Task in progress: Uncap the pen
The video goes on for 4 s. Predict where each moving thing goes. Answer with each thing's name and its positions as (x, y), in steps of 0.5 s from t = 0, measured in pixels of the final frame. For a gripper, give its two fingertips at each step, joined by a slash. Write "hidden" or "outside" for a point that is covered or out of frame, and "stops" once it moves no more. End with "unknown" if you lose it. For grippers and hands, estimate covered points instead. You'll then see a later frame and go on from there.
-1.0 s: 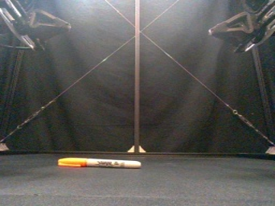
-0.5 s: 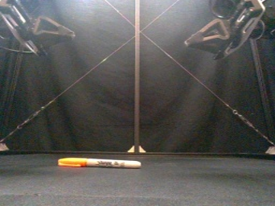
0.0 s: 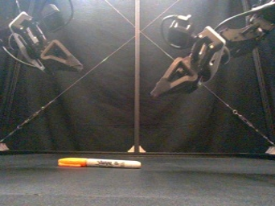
white marker pen with orange cap: (99, 163) (99, 163) (100, 163) (100, 155) (108, 121) (115, 106) (116, 102) (117, 99) (119, 95)
robot's left gripper: (71, 62)/(71, 62) (67, 69)/(66, 68) (68, 77)/(61, 65) (69, 78)/(61, 65) (80, 80)/(73, 67) (87, 90)/(84, 79) (88, 96)/(85, 87) (86, 98)/(84, 91) (85, 96)/(84, 92)
robot's right gripper: (157, 81)/(157, 81) (131, 113)/(131, 121) (124, 136)/(125, 141) (125, 143)/(125, 145) (133, 102)/(133, 103) (137, 91)/(137, 93) (137, 91)/(137, 92) (137, 91)/(137, 92) (142, 88)/(141, 90)

